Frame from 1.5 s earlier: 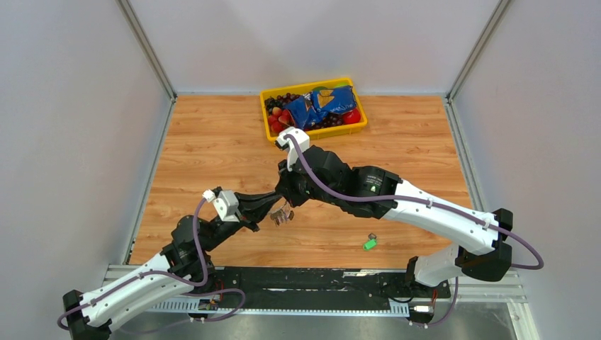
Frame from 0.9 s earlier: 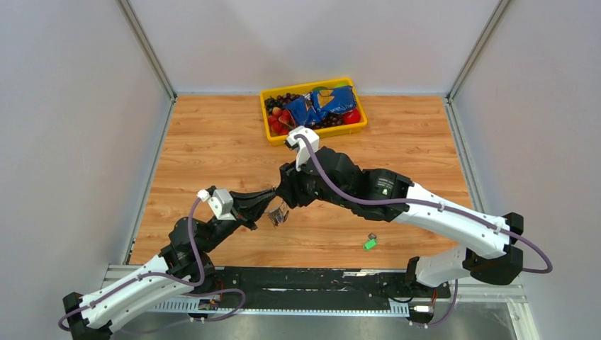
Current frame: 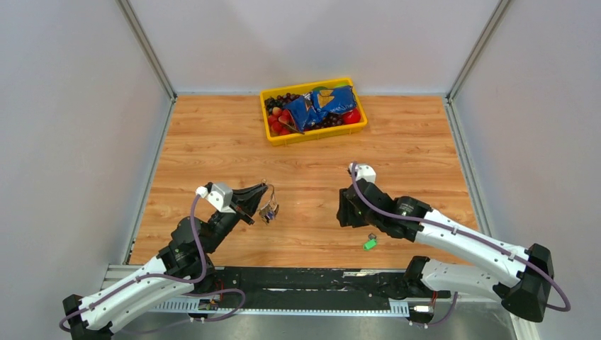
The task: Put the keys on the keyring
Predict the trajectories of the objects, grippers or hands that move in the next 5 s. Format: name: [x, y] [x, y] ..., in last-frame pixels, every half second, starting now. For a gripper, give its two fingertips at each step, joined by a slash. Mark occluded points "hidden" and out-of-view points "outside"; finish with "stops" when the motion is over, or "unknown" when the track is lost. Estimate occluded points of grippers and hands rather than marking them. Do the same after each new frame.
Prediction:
key with green tag: [370, 242] [370, 242] [370, 242] [370, 242] [370, 242] [369, 240] [361, 229] [353, 217] [321, 218] [306, 215] [298, 212]
robot's right gripper: [338, 216]/[350, 214] [359, 236]/[371, 238] [373, 237]/[383, 243] [378, 236]/[387, 242] [374, 234]/[380, 238] [376, 237]/[378, 238] [375, 236]/[375, 236] [359, 211]/[359, 211] [321, 212]/[321, 212] [306, 208]/[306, 208] [300, 205]/[300, 205]

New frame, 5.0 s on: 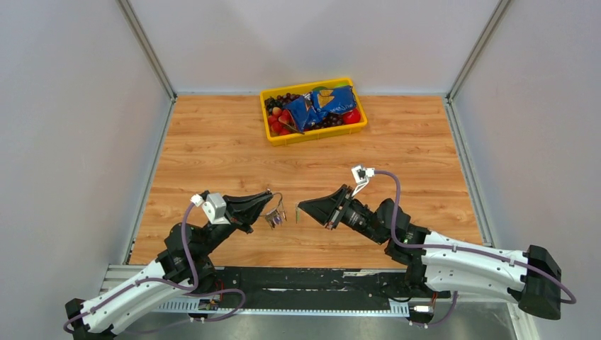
key with green tag: [298, 212] [289, 208] [281, 204] [273, 201] [271, 201] [268, 201] [268, 200] [272, 198] [273, 196] [286, 204] [329, 219]
robot's right gripper: [299, 204]/[299, 204] [290, 199]/[290, 199] [281, 196]/[281, 196] [274, 193]/[274, 193] [270, 192]/[270, 192] [269, 191]/[269, 191] [268, 190]/[268, 190] [269, 186]/[269, 186] [270, 185]/[270, 185] [287, 193]/[287, 193] [335, 204]/[335, 204]

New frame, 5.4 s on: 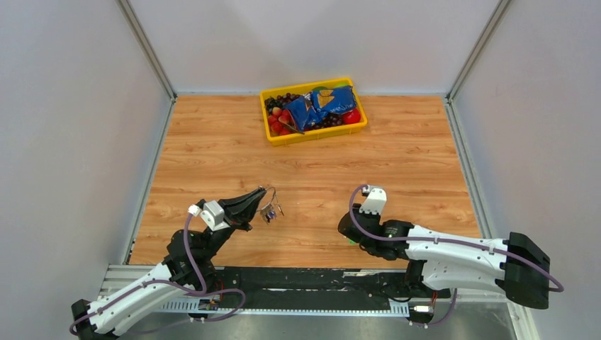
robot's right gripper: [350, 223]/[357, 223] [350, 215]/[363, 217] [355, 227]/[368, 230] [355, 224]/[367, 225] [344, 194]/[356, 187] [365, 220]/[367, 205] [374, 241]/[370, 228] [367, 235]/[363, 225] [364, 234]/[361, 226] stops

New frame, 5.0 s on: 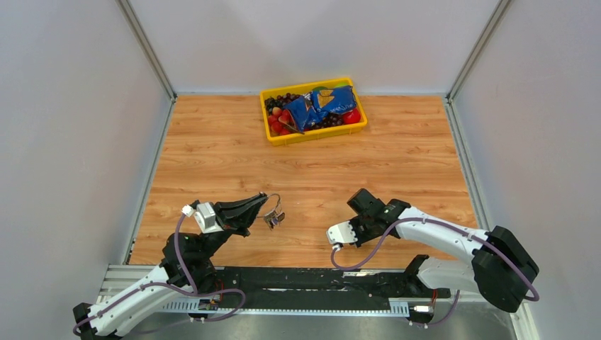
metal keyring with keys: [272, 211] [273, 211] [273, 211] [274, 211] [275, 211] [275, 213] [277, 220] stops
key with green tag: hidden hidden [336, 217] [308, 223] [281, 228] [272, 219] [271, 220] [270, 222] [267, 223] stops
robot's left gripper: [265, 195]/[265, 195] [265, 195]/[265, 195] [265, 195]/[265, 195] [270, 195]/[270, 195] [269, 195]/[269, 195] [270, 198]/[270, 198] [271, 205]/[271, 205] stops
robot's right gripper: [362, 232]/[361, 229] [358, 228]/[358, 228] [341, 215]/[341, 215] [312, 204]/[312, 204] [282, 221]/[282, 221] [270, 210]/[270, 210] [270, 211]/[270, 211] [274, 212]/[274, 212] [269, 214]/[269, 214] stops

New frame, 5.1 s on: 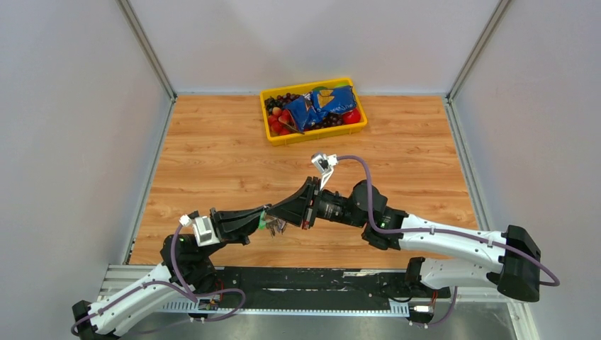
metal keyring with keys: [275, 222] [276, 222] [278, 225] [280, 228] [279, 229] [278, 233] [281, 234] [293, 223] [305, 212] [323, 199] [344, 195]
key with green tag: [263, 221] [260, 220] [268, 223] [271, 226] [271, 227] [270, 229] [273, 229] [286, 225] [300, 221] [320, 208] [342, 203]
robot's left gripper: [271, 207]/[271, 207] [272, 207]/[272, 207] [276, 211]/[276, 211] [276, 213]/[276, 213] [274, 214]/[274, 214] [272, 215]/[272, 216] [269, 214]/[269, 218] [260, 201]/[261, 213] [266, 200]/[270, 210] [262, 198]/[269, 207] [258, 199]/[268, 207]
robot's right gripper: [268, 209]/[268, 209] [264, 206]/[264, 206] [267, 210]/[270, 204] [290, 208]/[295, 195] [296, 219]/[304, 198] [282, 232]/[286, 211] [279, 227]/[279, 227] [297, 219]/[297, 219] [313, 209]/[313, 209] [332, 196]/[332, 196] [351, 195]/[351, 195]

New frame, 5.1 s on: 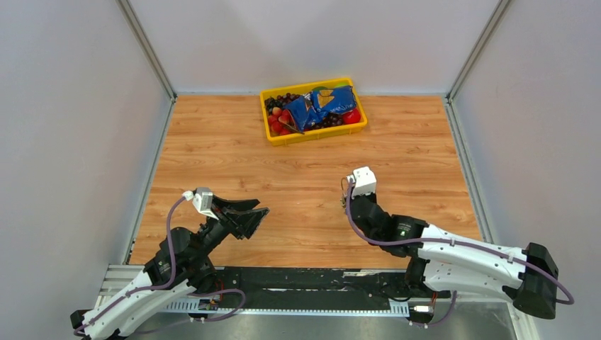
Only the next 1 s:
robot's right gripper: [352, 196]/[352, 196] [341, 201]/[346, 200] [311, 193]/[339, 187]

